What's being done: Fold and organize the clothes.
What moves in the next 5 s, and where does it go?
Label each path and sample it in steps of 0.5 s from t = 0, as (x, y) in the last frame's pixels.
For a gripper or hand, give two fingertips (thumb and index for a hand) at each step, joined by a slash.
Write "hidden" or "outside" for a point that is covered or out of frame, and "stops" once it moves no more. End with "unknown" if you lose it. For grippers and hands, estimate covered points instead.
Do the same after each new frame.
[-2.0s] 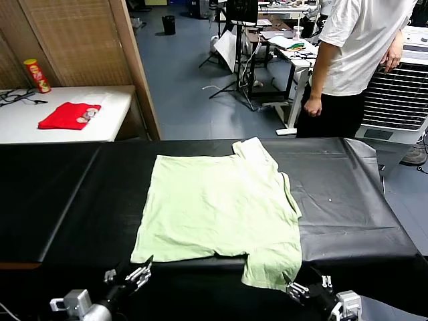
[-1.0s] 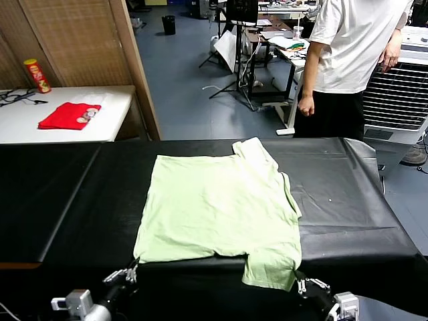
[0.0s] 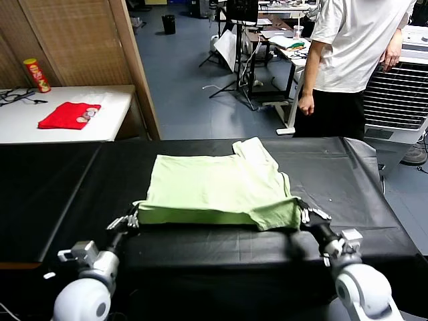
light green polo shirt: (219, 190) (219, 189) (219, 189) (220, 189) (217, 201) (214, 208) (214, 209) stops
robot's left gripper: (138, 202)/(141, 202) (134, 205)/(149, 204) (133, 221)/(156, 220) (141, 225)/(144, 225) (127, 235)/(129, 235) (109, 244)/(134, 243) (132, 189)/(156, 189) (149, 169)/(170, 168) (146, 171)/(166, 169) (158, 170)/(160, 170) (149, 166)/(150, 166)
robot's right gripper: (288, 189)/(286, 190) (295, 195)/(276, 200) (298, 216)/(279, 221) (291, 225)/(289, 225) (293, 247)/(289, 248) (308, 232)/(281, 238) (307, 172)/(282, 175) (286, 160)/(265, 162) (272, 162)/(253, 164) (261, 163)/(259, 163) (266, 158)/(265, 158)

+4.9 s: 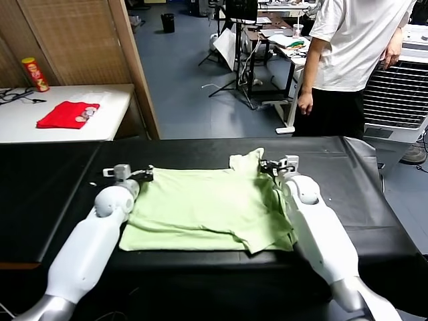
light green polo shirt: (211, 209) (209, 210) (210, 217) (210, 224) (209, 225) (209, 225) (208, 223) (204, 220) (202, 220) (201, 220) (173, 218)
robot's left gripper: (150, 166)/(151, 166) (141, 179)/(143, 179) (136, 203)/(138, 204) (135, 215)/(137, 215) (123, 203)/(147, 204) (130, 204)/(152, 204) (135, 200)/(137, 200) (127, 196)/(141, 196) (117, 211)/(140, 209) (128, 219)/(139, 218) (106, 210)/(109, 210)
robot's right gripper: (263, 156)/(261, 156) (280, 177)/(278, 177) (277, 200)/(276, 201) (276, 212)/(273, 213) (294, 187)/(270, 193) (284, 192)/(266, 195) (273, 192)/(271, 192) (280, 192)/(262, 194) (289, 193)/(265, 198) (287, 193)/(263, 198) (290, 190)/(265, 195)

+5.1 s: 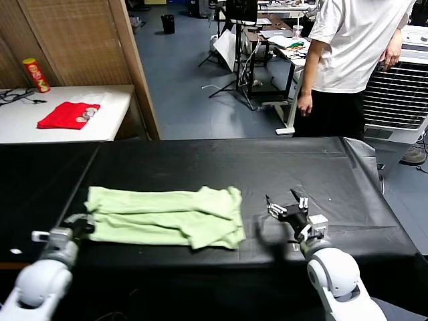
light green polo shirt: (167, 217) (163, 215) (177, 215) (180, 216) (181, 217) (181, 217) (181, 217) (164, 214) (120, 207) (99, 191) (151, 212)
hand on the left: (310, 113)/(305, 116) (311, 114)/(306, 117) (311, 114)/(305, 117) (310, 114)/(305, 117) (309, 114)/(304, 116) (310, 114)/(305, 116) (312, 114)/(307, 116) (308, 112)/(303, 115) (302, 110)/(297, 113) stops
robot's left gripper: (91, 206)/(94, 206) (121, 197)/(124, 197) (198, 199)/(201, 199) (201, 205)/(214, 205) (166, 202)/(189, 203) (137, 207)/(160, 205) (139, 216)/(156, 207) (148, 212)/(150, 211) (90, 195)/(93, 195) (92, 172)/(95, 172) (178, 204)/(190, 208)
robot's right gripper: (289, 191)/(265, 196) (292, 196)/(267, 200) (294, 200)/(269, 205) (285, 200)/(261, 206) (246, 201)/(224, 209) (237, 198)/(215, 209) (245, 188)/(222, 198) (250, 188)/(227, 197) (266, 191)/(242, 199) (268, 197)/(243, 205) (259, 206)/(236, 213)

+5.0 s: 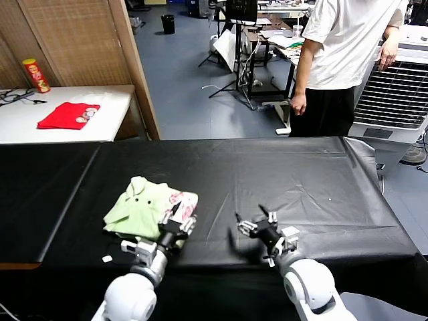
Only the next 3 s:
light green polo shirt: (151, 212) (151, 212) (150, 211) (167, 205) stops
robot's left gripper: (178, 204)/(190, 208) (165, 202)/(191, 209) (149, 209)/(177, 216) (142, 217)/(169, 222) (134, 223)/(161, 225) (126, 243)/(155, 246) (119, 254)/(148, 255)
robot's right gripper: (259, 206)/(236, 213) (217, 207)/(197, 210) (193, 199)/(182, 198) (203, 181)/(198, 184) (260, 180)/(241, 196) (304, 235)/(275, 242) (317, 267)/(285, 271)

